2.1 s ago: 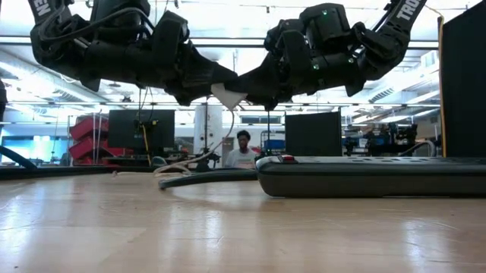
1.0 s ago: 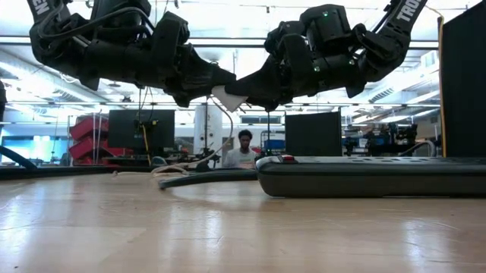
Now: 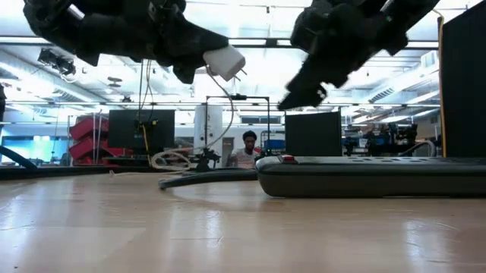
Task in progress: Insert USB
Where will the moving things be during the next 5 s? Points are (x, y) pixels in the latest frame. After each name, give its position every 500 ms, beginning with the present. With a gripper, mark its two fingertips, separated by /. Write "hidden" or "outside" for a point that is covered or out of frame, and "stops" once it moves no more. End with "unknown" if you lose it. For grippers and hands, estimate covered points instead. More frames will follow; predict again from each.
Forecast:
white USB charger: (225, 61) (226, 64) (223, 77) (221, 89) (219, 96) (222, 91) (224, 83) (227, 77) (233, 72) (240, 60) (243, 51)
black power strip: (384, 177) (384, 177) (340, 167) (300, 162) (284, 174) (287, 177) (281, 179) (276, 180) stops
pink USB cable: (200, 147) (203, 149) (198, 154) (194, 157) (196, 158) (198, 157) (203, 155) (207, 154) (210, 151) (210, 144) (208, 141)
robot's left gripper: (230, 51)/(228, 44) (232, 52)/(229, 45) (230, 59)/(229, 52) (226, 83)/(227, 77) (223, 92)/(225, 85) (227, 84)/(228, 77) (227, 83)/(228, 75) (235, 70)/(235, 61) (236, 67)/(231, 57) (239, 51)/(229, 49) (241, 32)/(229, 32)
robot's right gripper: (289, 90)/(281, 107) (377, 169)/(346, 172) (368, 184)/(357, 184) (276, 178)/(284, 184) (266, 169)/(271, 175) (249, 127)/(252, 135) (231, 83)/(231, 96) (229, 77)/(229, 87) (236, 72)/(233, 79) (243, 56)/(239, 65) (244, 48)/(240, 58)

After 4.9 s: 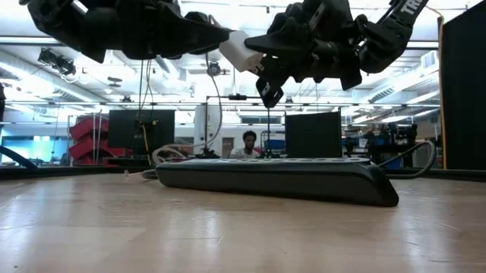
white USB charger: (242, 52) (246, 50) (247, 58) (226, 73) (199, 89) (200, 98) (210, 118) (215, 131) (218, 136) (219, 137) (215, 139)
pink USB cable: (207, 141) (213, 143) (214, 144) (205, 142) (194, 139) (193, 140) (194, 144) (194, 147) stops
robot's left gripper: (240, 35)/(229, 33) (257, 37)/(247, 40) (255, 49)/(247, 54) (231, 67)/(220, 67) (210, 90)/(197, 87) (213, 105)/(198, 104) (224, 123)/(209, 123) (226, 130)/(213, 132) (227, 142)/(213, 144) (231, 146)/(217, 148) (221, 158)/(209, 163)
robot's right gripper: (244, 49)/(239, 59) (246, 47)/(241, 57) (249, 54)/(244, 64) (244, 56)/(236, 80) (240, 85)/(237, 103) (250, 117)/(251, 125) (256, 122)/(257, 128) stops

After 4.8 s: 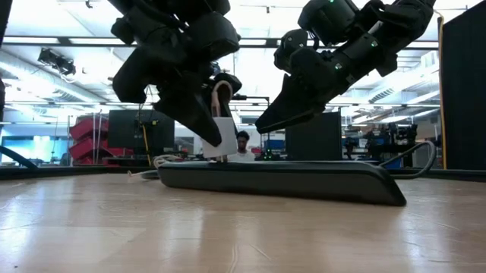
white USB charger: (219, 137) (209, 141) (207, 142) (212, 143) (218, 143) (219, 143) (218, 144) (219, 145) (221, 145) (222, 134) (212, 129)
black power strip: (281, 180) (254, 177) (245, 176) (247, 176) (253, 176) (256, 175) (253, 175) (253, 175) (257, 175) (254, 166) (241, 161)
pink USB cable: (194, 149) (190, 148) (189, 148) (192, 149) (194, 149) (194, 149) (193, 149) (194, 149) (195, 147) (194, 137) (187, 131)
robot's left gripper: (230, 152)/(216, 155) (211, 156)/(200, 160) (218, 162)/(209, 165) (221, 164)/(214, 167) (225, 163)/(221, 166) (222, 164)/(220, 165) (223, 166)/(220, 167) (221, 173)/(218, 175) (222, 175)/(218, 178) (219, 173)/(214, 175) (201, 133)/(196, 133)
robot's right gripper: (257, 125)/(259, 130) (256, 124)/(258, 128) (256, 124)/(258, 128) (256, 124)/(257, 128) (256, 124)/(257, 128) (255, 124)/(256, 127) (251, 119)/(253, 122) stops

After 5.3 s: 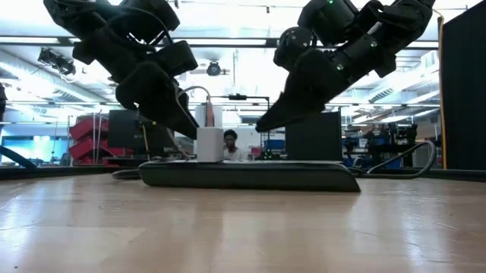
white USB charger: (210, 145) (199, 144) (190, 143) (187, 142) (185, 142) (185, 142) (200, 142) (217, 143) (230, 145) stops
black power strip: (249, 176) (242, 177) (237, 178) (236, 179) (235, 179) (235, 179) (242, 177) (251, 175) (260, 174) stops
pink USB cable: (181, 133) (162, 128) (146, 124) (143, 122) (140, 121) (139, 120) (144, 119) (159, 123) (178, 130) (188, 132) (185, 134)
robot's left gripper: (203, 136)/(199, 136) (203, 112)/(204, 115) (174, 126)/(163, 123) (176, 74)/(157, 56) (188, 69)/(182, 55) (194, 81)/(189, 68) (199, 73)/(195, 57) (201, 74)/(197, 58) (204, 72)/(200, 55) (215, 70)/(208, 49) (206, 99)/(199, 85)
robot's right gripper: (258, 125)/(258, 129) (261, 122)/(259, 128) (260, 122)/(259, 128) (260, 120)/(258, 126) (253, 140)/(249, 143) (245, 157)/(244, 162) (271, 203)/(268, 194) (289, 204)/(282, 199) (293, 199)/(287, 197) (290, 190)/(286, 189) (287, 188)/(283, 187)

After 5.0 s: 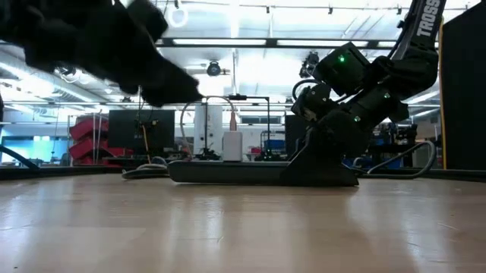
white USB charger: (232, 146) (232, 146) (232, 145) (232, 145) (233, 146) (234, 144) (234, 138) (234, 131) (235, 130) (232, 133) (236, 134)
black power strip: (263, 173) (262, 173) (261, 173) (262, 173) (262, 173) (262, 172) (261, 167) (260, 162) (260, 159) (260, 165) (262, 164)
pink USB cable: (185, 134) (191, 136) (206, 138) (208, 138) (209, 138) (210, 138) (211, 137) stops
robot's left gripper: (206, 99)/(199, 85) (221, 138)/(225, 134) (238, 151)/(243, 149) (243, 149)/(245, 148) (245, 139)/(248, 138) (246, 141)/(249, 140) (244, 131)/(247, 130) (245, 131)/(248, 128) (245, 133)/(247, 130) stops
robot's right gripper: (287, 188)/(283, 187) (287, 187)/(283, 186) (287, 186)/(282, 185) (288, 187)/(282, 186) (289, 191)/(286, 189) (290, 191)/(286, 189) (287, 188)/(284, 186) (281, 180)/(278, 180) (271, 165)/(268, 167) (259, 130)/(256, 136) (258, 140)/(258, 140)

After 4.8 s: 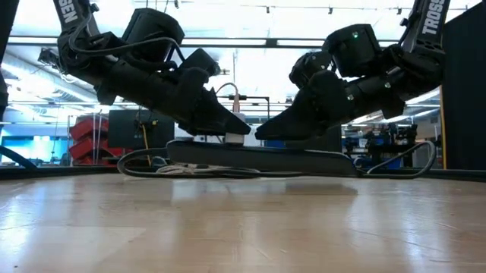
white USB charger: (235, 129) (237, 142) (242, 143) (244, 140) (246, 125) (249, 111) (248, 109) (250, 105) (252, 101) (255, 96) (254, 100)
black power strip: (261, 159) (264, 171) (269, 172) (268, 170) (270, 172) (271, 174) (270, 174) (272, 175) (274, 176) stops
pink USB cable: (213, 134) (214, 139) (217, 140) (218, 138) (219, 136) (221, 133) (223, 132) (225, 132) (228, 133) (231, 133) (216, 132)
robot's left gripper: (245, 132)/(248, 129) (246, 143)/(249, 141) (253, 144)/(256, 141) (253, 136)/(258, 133) (254, 105)/(262, 100) (254, 114)/(261, 111) (253, 115)/(259, 112) (257, 110)/(262, 106) (266, 99)/(270, 94) (265, 105)/(269, 99) (248, 91)/(253, 79)
robot's right gripper: (257, 133)/(256, 136) (259, 142)/(259, 142) (266, 158)/(266, 158) (273, 169)/(273, 169) (277, 175)/(277, 175) (274, 170)/(274, 170) (268, 158)/(268, 159) (252, 120)/(252, 127) (247, 110)/(246, 118) (247, 114)/(247, 119) (247, 118)/(248, 123)

